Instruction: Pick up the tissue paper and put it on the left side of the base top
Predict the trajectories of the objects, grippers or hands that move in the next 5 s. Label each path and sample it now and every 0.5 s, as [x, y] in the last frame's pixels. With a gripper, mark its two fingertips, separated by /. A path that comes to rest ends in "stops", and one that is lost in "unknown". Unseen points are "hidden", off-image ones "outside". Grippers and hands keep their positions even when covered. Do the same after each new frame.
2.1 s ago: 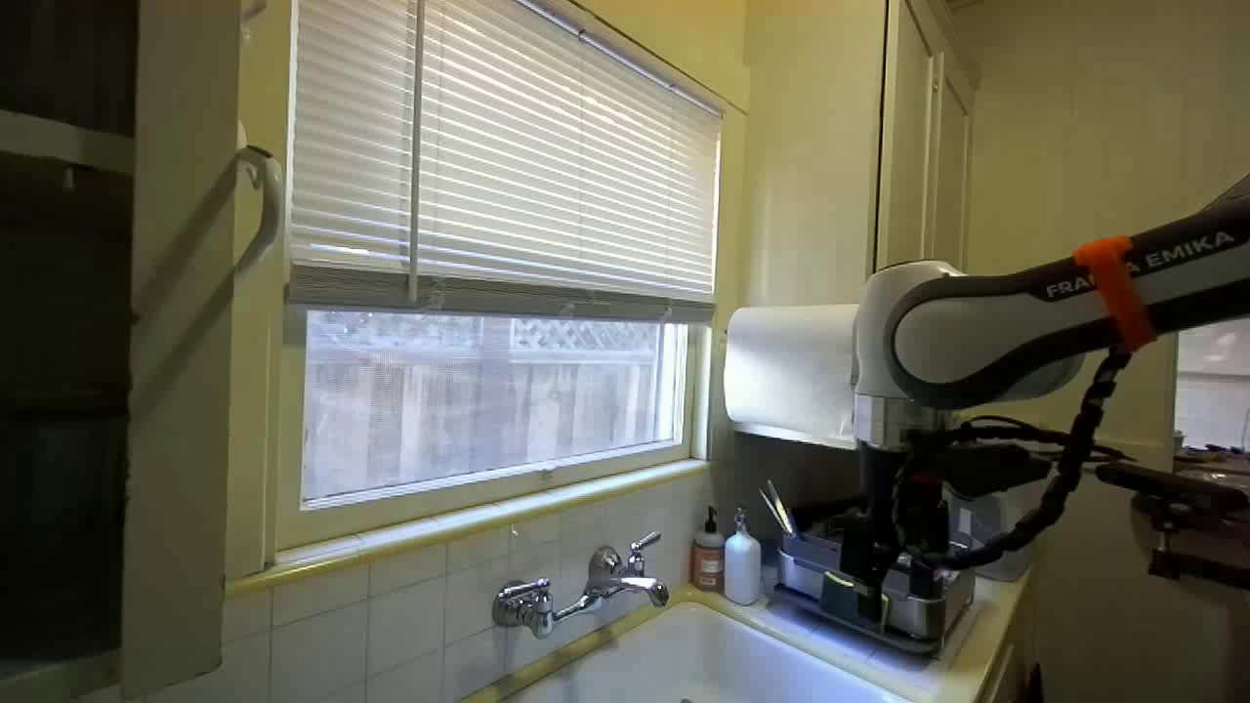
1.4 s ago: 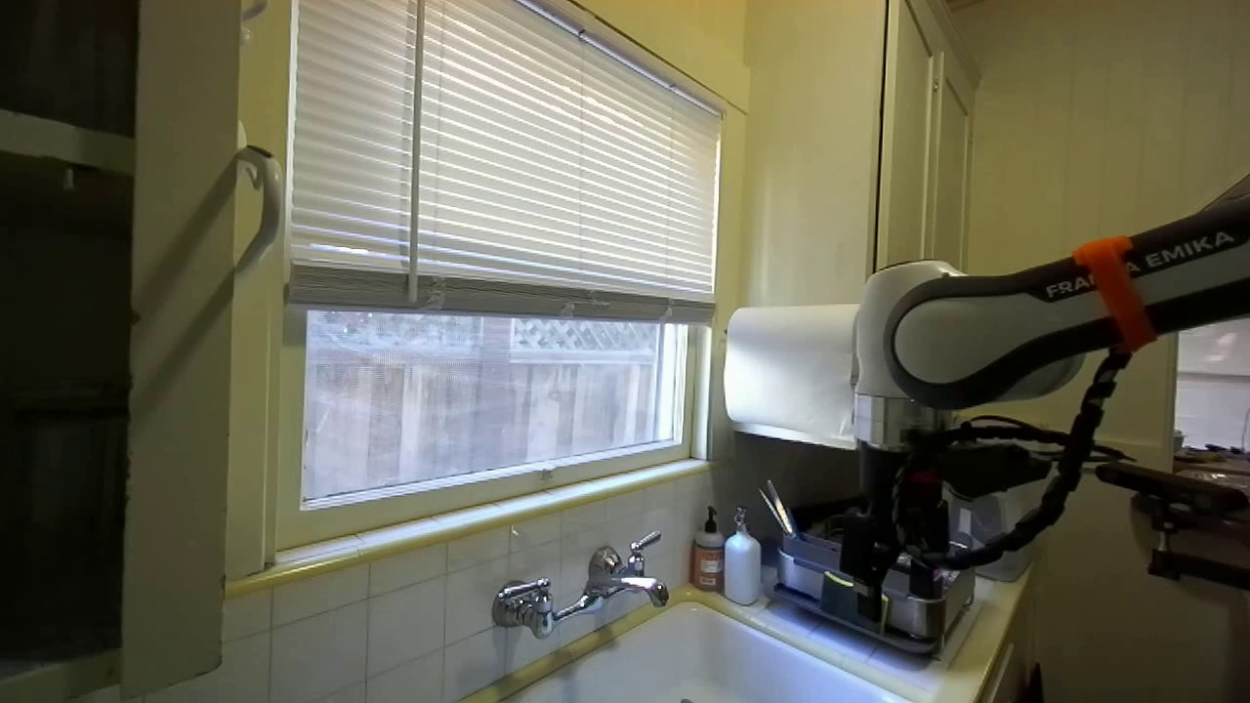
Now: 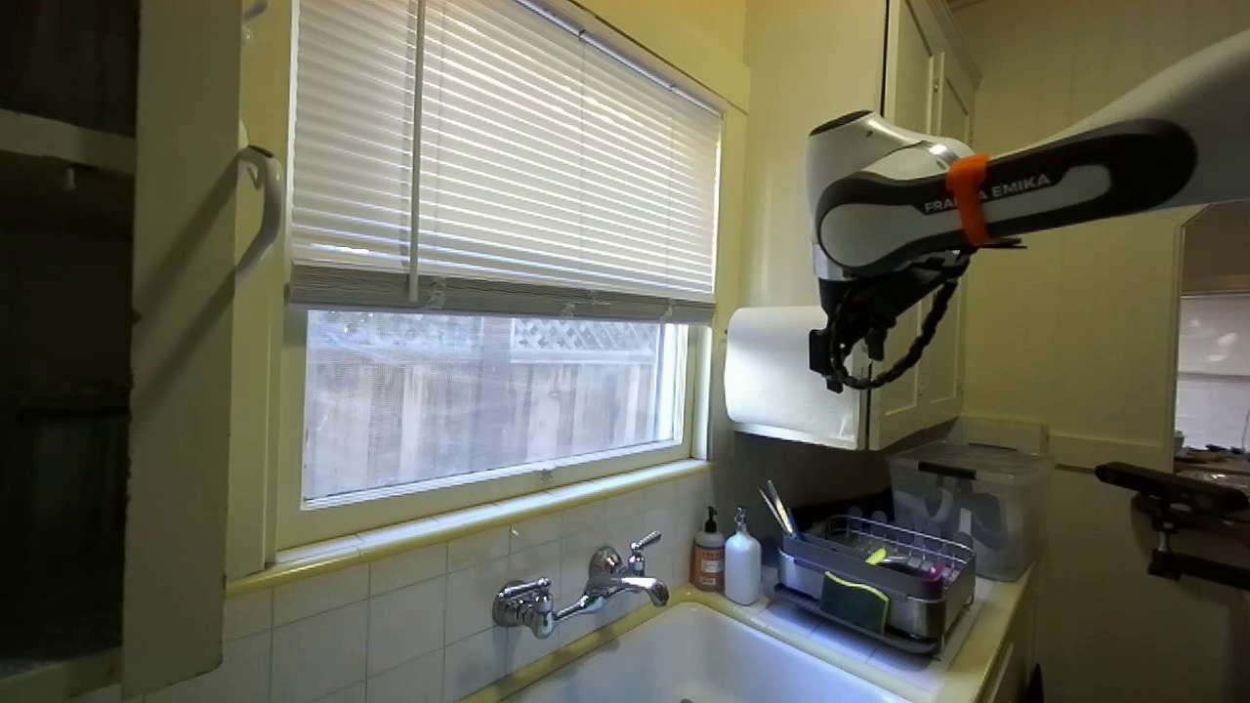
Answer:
gripper: [876, 359]/[838, 389] [893, 300]/[859, 339] [886, 295]/[852, 332] [859, 292]/[839, 328] [856, 291]/[836, 327] [846, 299]/[826, 334] [842, 286]/[821, 321] [841, 287]/[821, 322] [851, 281]/[827, 316] [863, 279]/[834, 312] [824, 273]/[798, 303]

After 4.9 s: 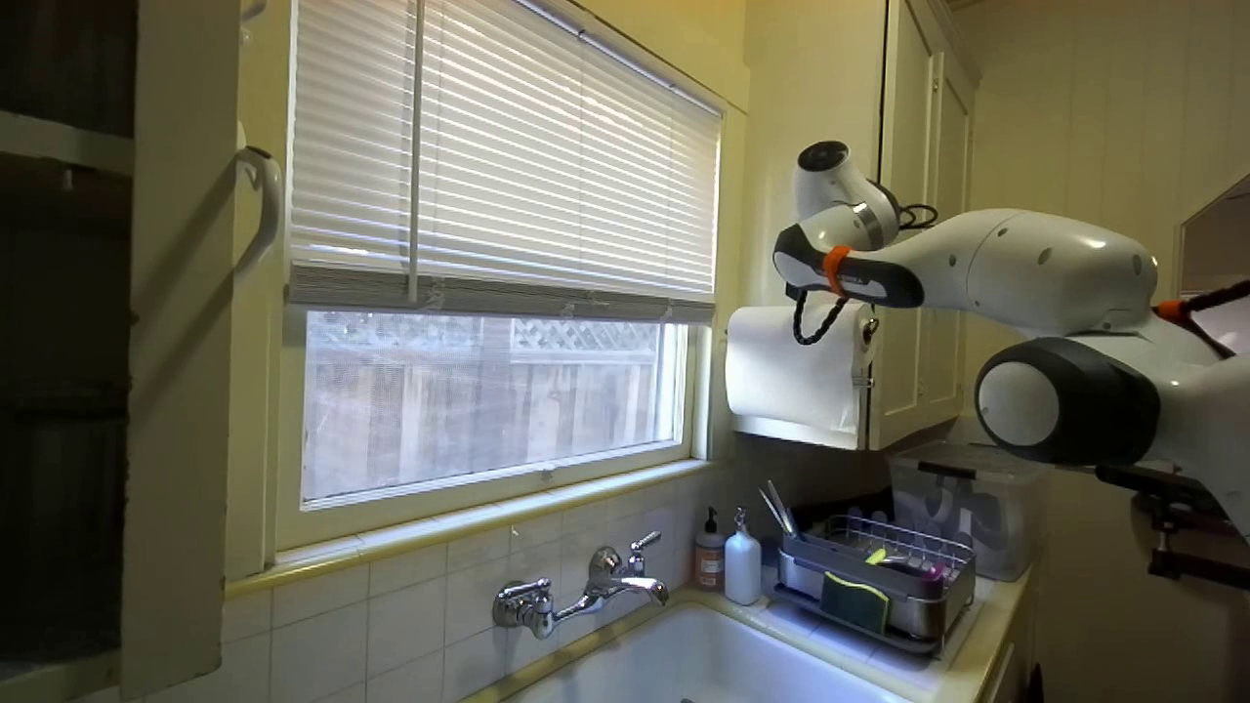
gripper: [830, 269]/[803, 299] [814, 305]/[793, 335] [827, 292]/[811, 328] [831, 296]/[818, 333] [837, 293]/[823, 330] [852, 282]/[834, 319] [840, 271]/[816, 306] [855, 277]/[817, 305] [836, 256]/[802, 281] [821, 255]/[790, 279] [790, 257]/[763, 279]

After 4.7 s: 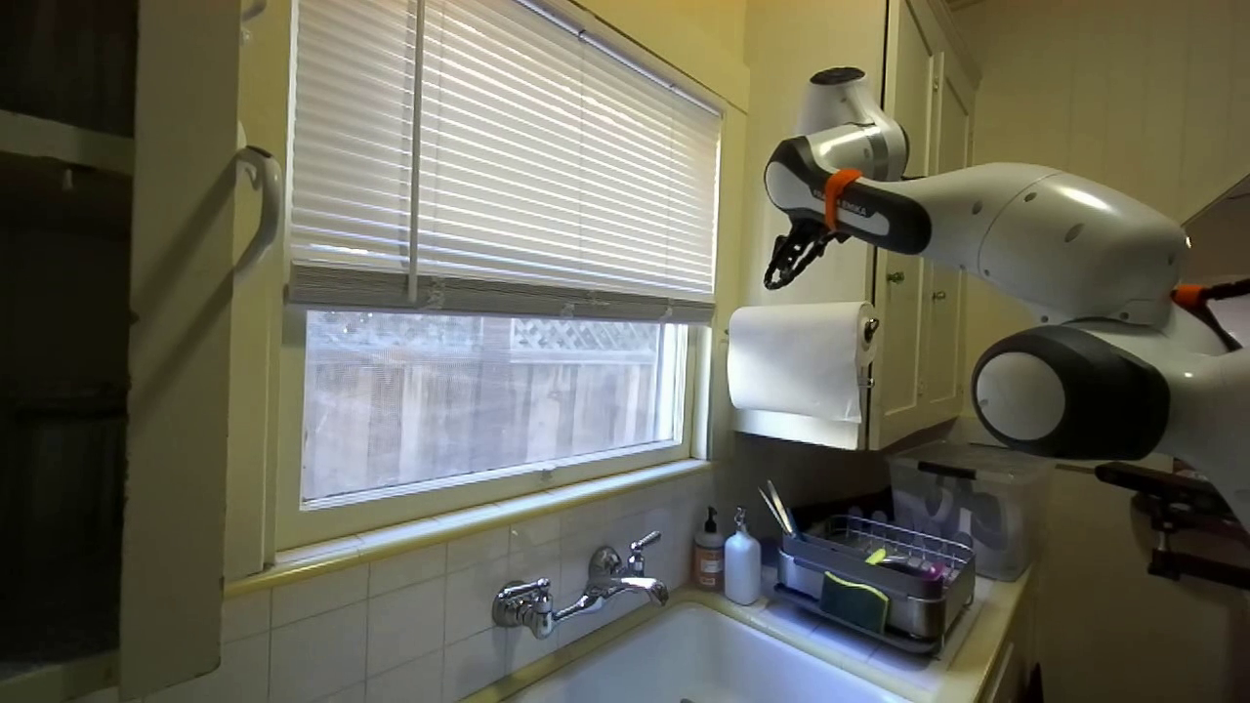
gripper: [818, 254]/[788, 278] [780, 268]/[753, 287] [765, 307]/[741, 322] [723, 304]/[695, 323] [721, 294]/[684, 310] [724, 302]/[684, 315] [781, 333]/[742, 331] [826, 356]/[793, 345] [836, 351]/[802, 342] [829, 343]/[795, 333] [838, 347]/[802, 337]

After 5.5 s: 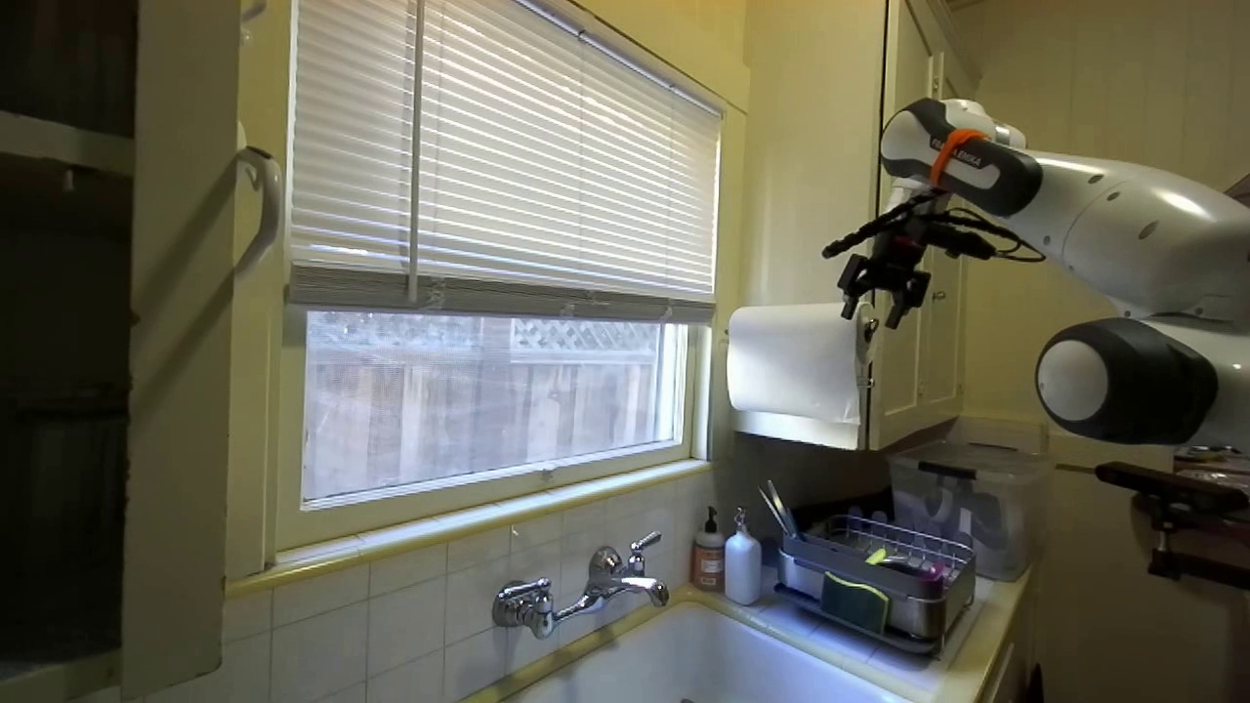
gripper: [893, 328]/[851, 320] [884, 334]/[843, 326] [865, 351]/[825, 343] [863, 346]/[823, 338] [863, 350]/[824, 343] [854, 361]/[824, 357] [838, 362]/[829, 361] [837, 353]/[837, 353] [812, 343]/[812, 343] [805, 341]/[805, 341] [830, 332]/[830, 332]

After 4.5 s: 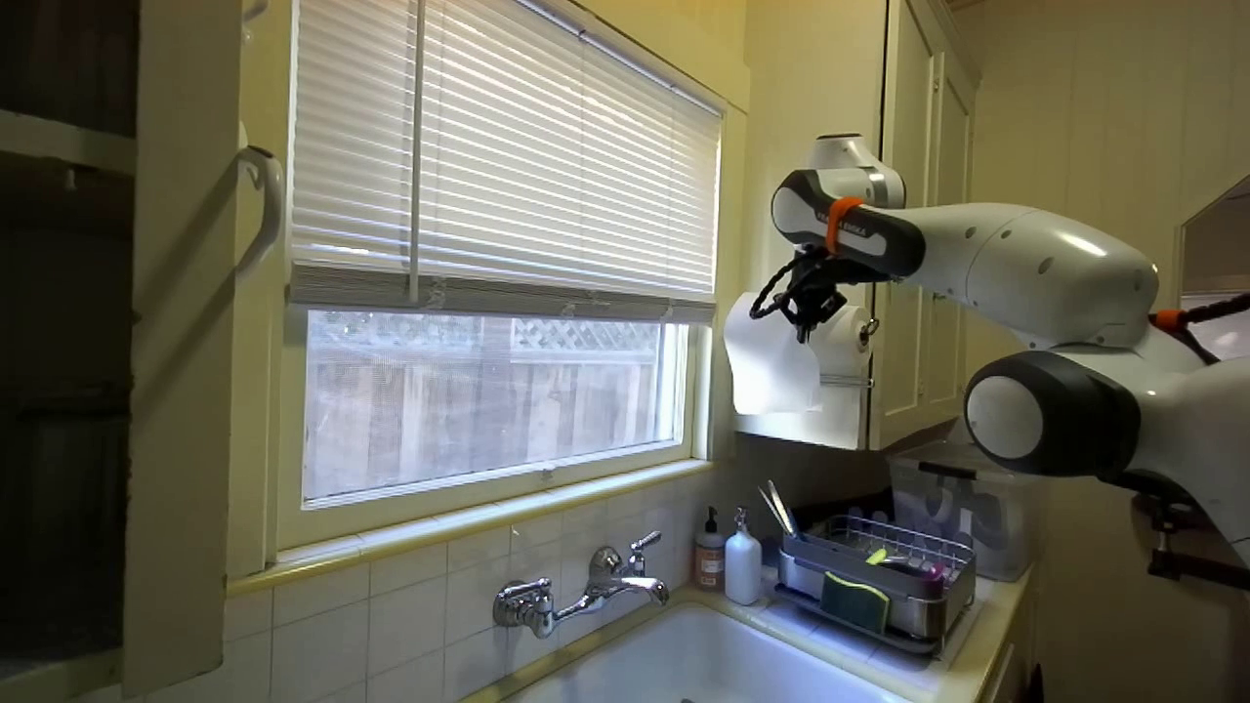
white paper towel sheet: [774, 355] [781, 357] [788, 359] [795, 361] [804, 364] [807, 363] [802, 359] [793, 356] [779, 352] [753, 353] [715, 367]
gripper: [805, 341]/[805, 341] [834, 332]/[834, 332] [841, 357]/[841, 357] [806, 362]/[806, 362] [811, 373]/[810, 373] [813, 367]/[813, 367] [798, 362]/[798, 362] [789, 356]/[789, 356] [737, 353]/[736, 353] [706, 359]/[706, 360] [658, 356]/[658, 356]

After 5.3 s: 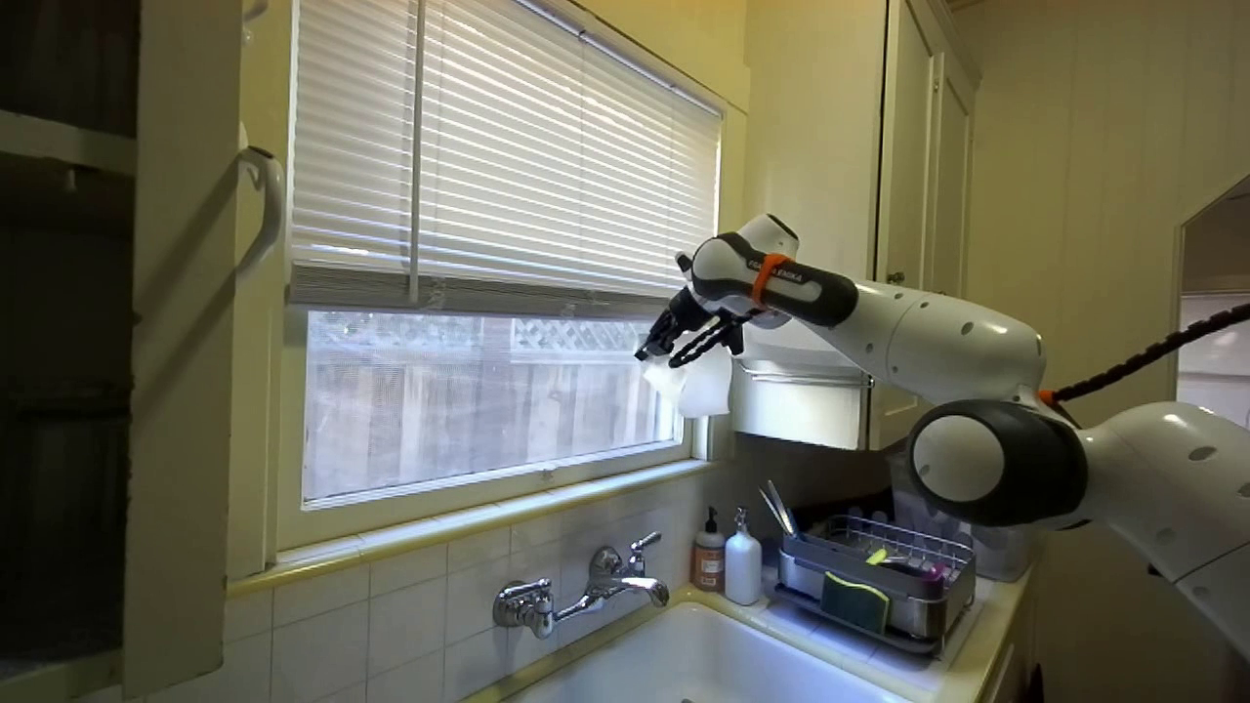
white paper towel sheet: [691, 379] [674, 391] [657, 403] [648, 412] [674, 412] [634, 421] [625, 435] [500, 522] [447, 619] [437, 660] [420, 674]
gripper: [639, 358]/[639, 359] [622, 375]/[622, 376] [609, 388]/[609, 388] [662, 349]/[662, 349] [684, 365]/[684, 366] [652, 366]/[653, 367] [631, 376]/[632, 376] [516, 434]/[516, 434] [452, 539]/[453, 539] [454, 559]/[455, 559] [369, 607]/[369, 607]

